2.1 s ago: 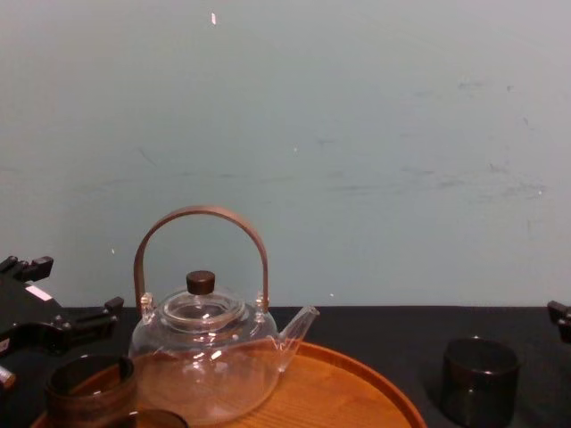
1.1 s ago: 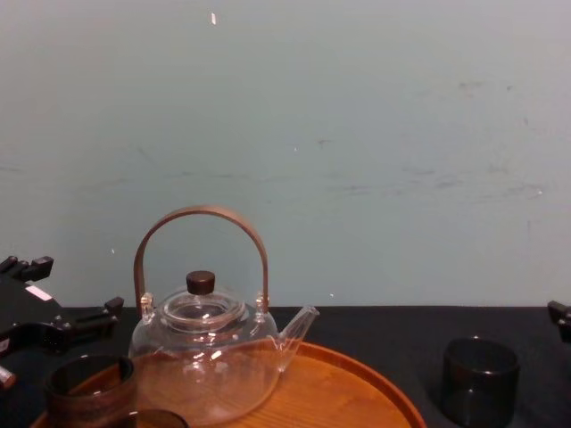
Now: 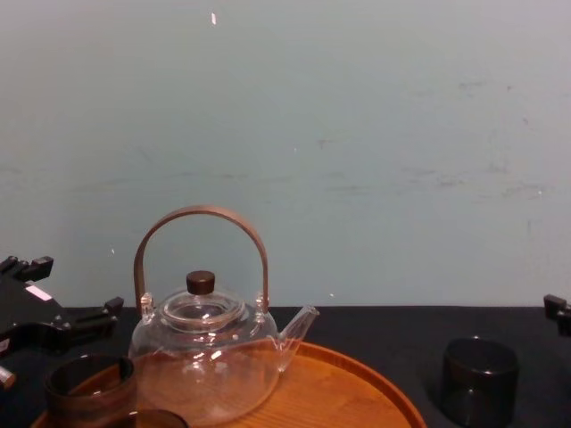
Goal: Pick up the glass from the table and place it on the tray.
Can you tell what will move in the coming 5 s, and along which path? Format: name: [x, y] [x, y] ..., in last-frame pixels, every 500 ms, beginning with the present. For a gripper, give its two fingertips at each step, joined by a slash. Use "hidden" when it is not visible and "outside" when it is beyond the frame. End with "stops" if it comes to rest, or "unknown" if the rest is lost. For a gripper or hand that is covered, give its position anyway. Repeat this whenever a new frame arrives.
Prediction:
right gripper: [549, 305]/[569, 270] [559, 336]/[569, 300] outside outside outside outside outside outside outside outside outside

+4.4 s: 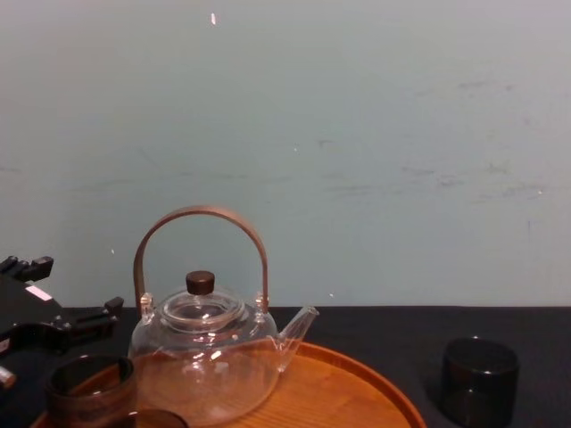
smoky glass cup: hidden hidden hidden [519, 416] [449, 361] [376, 348] [348, 374] [331, 408] [320, 426] stops
right gripper: outside outside outside [503, 418]/[524, 372] [430, 366]/[456, 312] [357, 354]/[386, 298] [330, 379]/[357, 332] [313, 410]/[337, 375] [303, 426]/[326, 405] [302, 426]/[326, 413] [302, 426]/[326, 421]

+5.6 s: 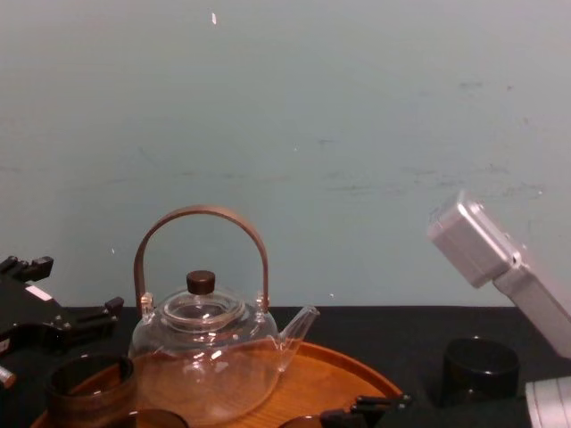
right gripper: [300, 426]/[326, 424] [306, 426]/[343, 413] [376, 426]/[415, 389] [471, 414]/[509, 361] [513, 387]/[560, 354] [502, 394]/[551, 366] [482, 393]/[530, 365] [464, 387]/[511, 359] [451, 383]/[499, 354] [452, 382]/[499, 355] [447, 379]/[492, 351]

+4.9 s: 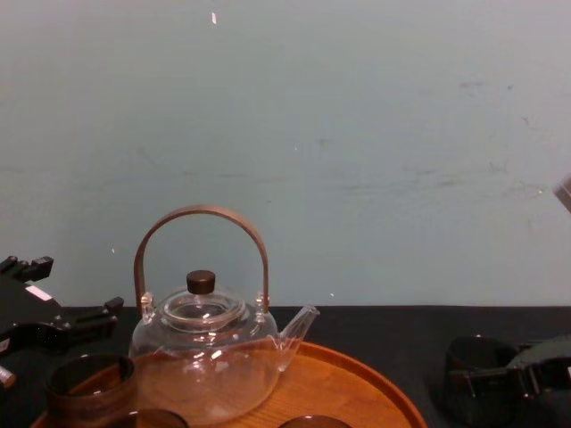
smoky glass cup: [483, 382] [452, 364] [421, 347] [390, 330] [367, 357] [349, 381] [347, 393] [348, 398] stops
right gripper: [452, 382]/[499, 355] [424, 366]/[466, 336] [395, 351]/[434, 317] [367, 335]/[401, 298] [345, 365]/[379, 324] [327, 391]/[360, 348] [323, 403]/[359, 360] [324, 409]/[361, 364] [323, 411]/[363, 364] [360, 402]/[399, 355] [406, 390]/[443, 344]

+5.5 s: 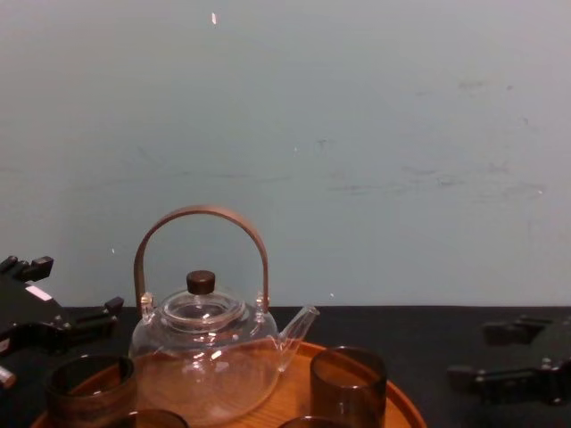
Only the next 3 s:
right gripper: [452, 379]/[487, 333] [485, 351]/[525, 310] [517, 322]/[563, 287] [524, 324]/[569, 290] [524, 333]/[569, 299] [524, 340]/[569, 306] [524, 340]/[569, 306]

